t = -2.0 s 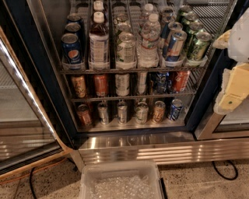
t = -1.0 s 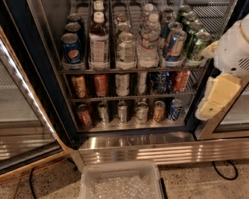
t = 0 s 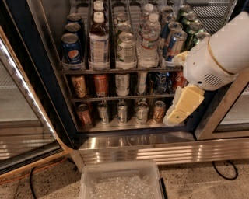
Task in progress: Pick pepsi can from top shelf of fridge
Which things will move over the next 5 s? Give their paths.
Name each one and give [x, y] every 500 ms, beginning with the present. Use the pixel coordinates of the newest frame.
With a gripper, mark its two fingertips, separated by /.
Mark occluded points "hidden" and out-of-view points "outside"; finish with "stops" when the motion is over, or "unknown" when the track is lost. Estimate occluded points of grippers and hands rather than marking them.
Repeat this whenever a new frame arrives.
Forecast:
robot gripper: [166, 124]/[173, 59] [154, 126]/[164, 65] [133, 122]/[146, 68] [118, 118]/[134, 68] [112, 117]/[131, 68] [105, 115]/[127, 66] [96, 110]/[123, 62] [69, 113]/[105, 60] [53, 113]/[93, 58] [48, 108]/[90, 56] [39, 98]/[85, 51]

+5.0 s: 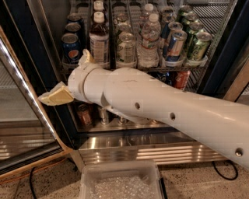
robot gripper: [39, 98]/[85, 51] [40, 94]/[79, 53] [43, 89]/[74, 56] [46, 84]/[71, 58] [45, 82]/[75, 52] [44, 76]/[77, 47] [47, 71]/[78, 45] [44, 73]/[82, 43] [48, 69]/[80, 44] [48, 65]/[81, 42] [49, 61]/[81, 40]

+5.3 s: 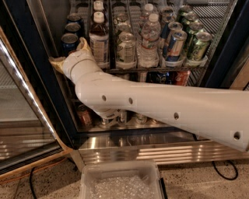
blue pepsi can: [72, 50] [72, 50] [72, 50] [72, 50] [73, 49] [74, 49] [74, 49] [73, 50] [71, 49] [61, 36] [63, 36]
tea bottle with white cap: [99, 42] [99, 42] [101, 42] [104, 42] stops
blue pepsi can: [77, 28] [77, 28] [77, 28] [77, 28] [77, 28] [77, 28] [77, 28] [77, 28] [77, 28] [76, 32] [76, 34]
robot gripper: [49, 59]/[82, 38] [51, 60]/[83, 41] [53, 58]/[84, 40] [56, 53]/[88, 36] [58, 50]/[88, 35] [59, 49]/[85, 37] [60, 49]/[84, 37] [59, 49]/[82, 38] [57, 48]/[79, 36] [45, 34]/[70, 21] [45, 34]/[72, 21]

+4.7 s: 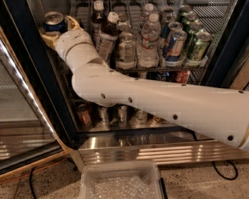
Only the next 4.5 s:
blue pepsi can: [58, 31] [65, 38] [72, 45] [77, 51] [78, 53] [84, 53] [100, 47] [113, 48] [109, 51] [114, 57]
blue pepsi can: [76, 33] [76, 35] [76, 37] stops
robot gripper: [41, 30]/[67, 17] [48, 36]/[74, 23] [55, 42]/[82, 29] [59, 47]/[87, 33] [60, 50]/[88, 35] [66, 49]/[94, 35] [82, 42]/[109, 31] [96, 43]/[121, 31] [93, 47]/[118, 34] [98, 53]/[121, 40]

